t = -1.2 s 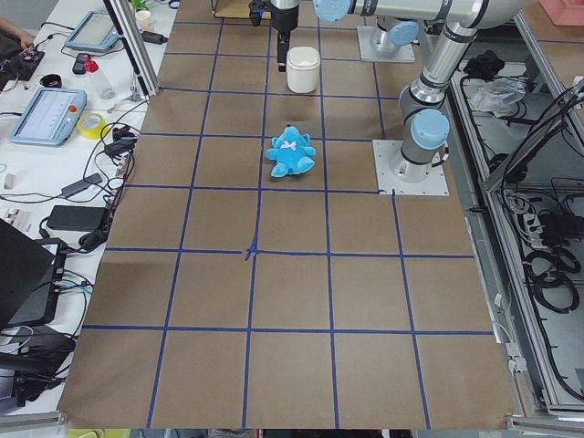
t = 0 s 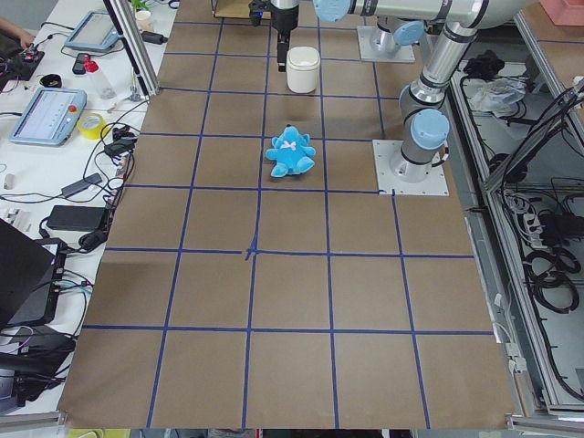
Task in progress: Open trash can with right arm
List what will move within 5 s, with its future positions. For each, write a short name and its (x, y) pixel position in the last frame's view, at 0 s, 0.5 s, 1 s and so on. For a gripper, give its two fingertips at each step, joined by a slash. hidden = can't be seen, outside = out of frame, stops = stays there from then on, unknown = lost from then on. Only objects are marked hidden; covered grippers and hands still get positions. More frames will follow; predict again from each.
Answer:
right gripper: (287, 40)/(287, 38) (292, 40)/(292, 38) (296, 40)/(296, 39) (298, 45)/(297, 44) (300, 50)/(299, 48) (301, 51)/(300, 49) (300, 41)/(300, 39) (296, 38)/(295, 36) (288, 38)/(288, 36) stops

